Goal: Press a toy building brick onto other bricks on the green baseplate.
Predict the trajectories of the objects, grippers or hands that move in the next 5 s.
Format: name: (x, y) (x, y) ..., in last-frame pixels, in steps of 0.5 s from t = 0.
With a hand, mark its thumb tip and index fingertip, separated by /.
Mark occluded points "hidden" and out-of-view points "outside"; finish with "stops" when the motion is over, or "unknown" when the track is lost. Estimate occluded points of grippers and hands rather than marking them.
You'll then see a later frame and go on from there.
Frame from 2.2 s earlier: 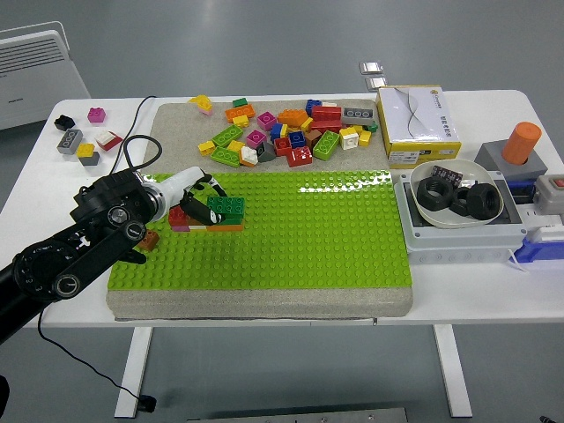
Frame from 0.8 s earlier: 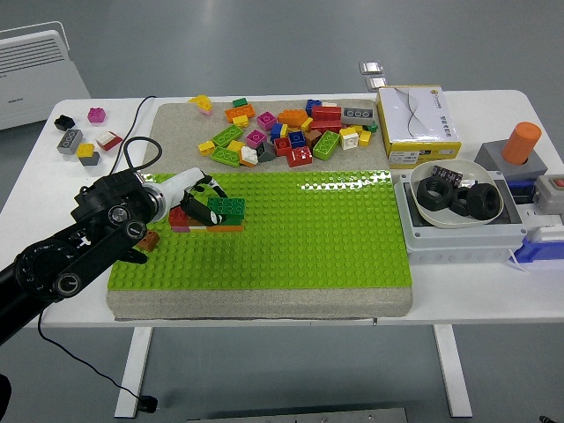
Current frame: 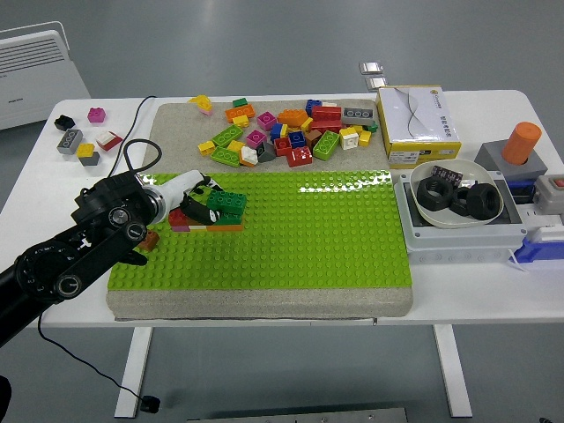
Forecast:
white and black robot hand: (219, 214)/(222, 191) (219, 216)/(222, 193) (220, 217)/(223, 194) (221, 219)/(225, 193) (217, 221)/(219, 193) (213, 226)/(214, 195) (219, 220)/(222, 189) (234, 214)/(236, 180) (239, 224)/(233, 185) (233, 231)/(222, 195) (229, 235)/(218, 200)

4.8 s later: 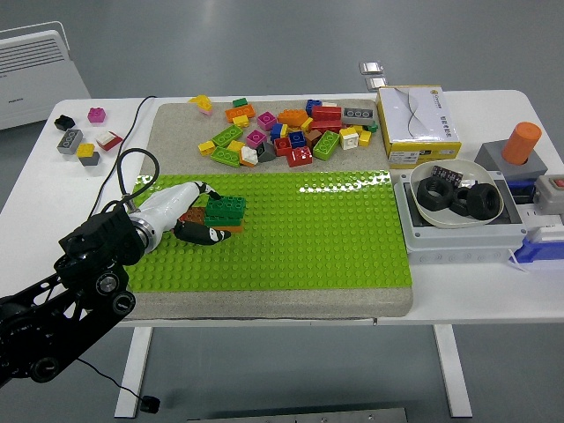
white and black robot hand: (230, 234)/(219, 198) (227, 237)/(216, 202) (225, 239)/(214, 204) (224, 240)/(213, 205) (224, 241)/(214, 205) (226, 242)/(216, 205) (223, 243)/(213, 207) (223, 241)/(212, 206) (225, 241)/(215, 206) (223, 243)/(216, 206) (219, 234)/(211, 202)

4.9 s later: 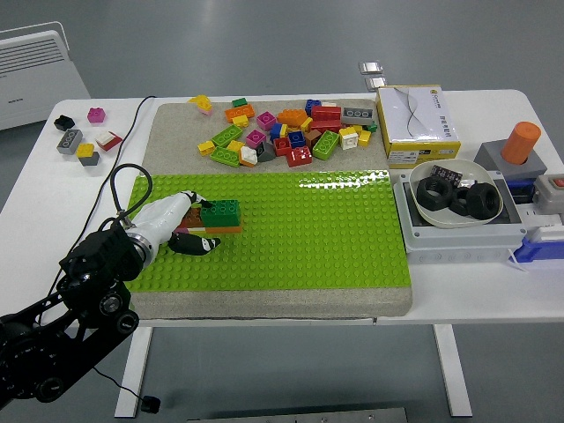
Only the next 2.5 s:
white and black robot hand: (220, 241)/(212, 206) (214, 210)/(204, 186) (134, 186)/(114, 159) (103, 211)/(70, 176) (143, 223)/(111, 195) (166, 236)/(136, 214)

